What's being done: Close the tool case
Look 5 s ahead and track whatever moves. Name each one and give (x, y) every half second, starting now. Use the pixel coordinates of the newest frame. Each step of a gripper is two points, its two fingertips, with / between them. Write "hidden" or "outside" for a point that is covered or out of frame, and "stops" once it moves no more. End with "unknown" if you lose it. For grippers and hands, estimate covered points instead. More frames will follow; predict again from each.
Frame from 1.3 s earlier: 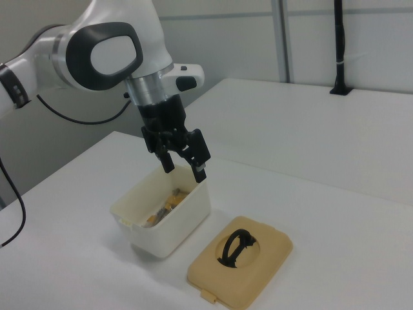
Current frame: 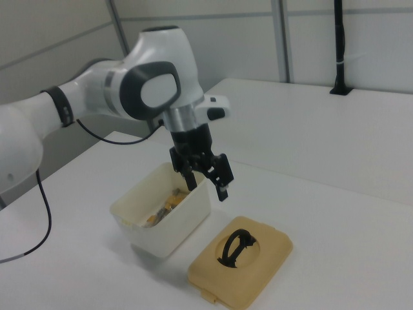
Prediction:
tan lid with black handle: (240, 261) (240, 261) (240, 261) (240, 261) (240, 261) (237, 260) (234, 249) (232, 232) (229, 215) (207, 202) (185, 192)
gripper: (223, 198)/(195, 190) (235, 226)/(208, 216) (245, 241)/(219, 231) (248, 247)/(224, 238) (247, 249)/(226, 241) (235, 243)/(223, 239) (232, 242)/(229, 241) (241, 234)/(238, 233) (220, 196)/(217, 195) (202, 183)/(199, 182) (177, 176)/(175, 175)

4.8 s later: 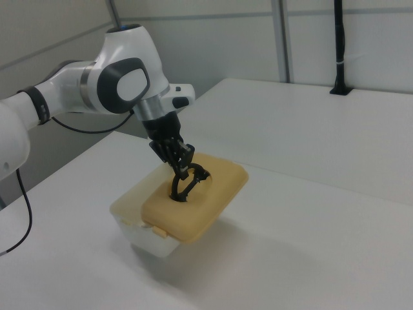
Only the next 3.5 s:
tan lid with black handle: (195, 194) (173, 189) (164, 187) (158, 186) (154, 186) (155, 188) (155, 190) (156, 191)
gripper: (186, 178)/(183, 177) (164, 173)/(161, 172) (149, 172)/(146, 171) (149, 176)/(146, 175) (144, 171)/(142, 170) (145, 173)/(143, 172) (148, 172)/(142, 170) (153, 172)/(136, 165)

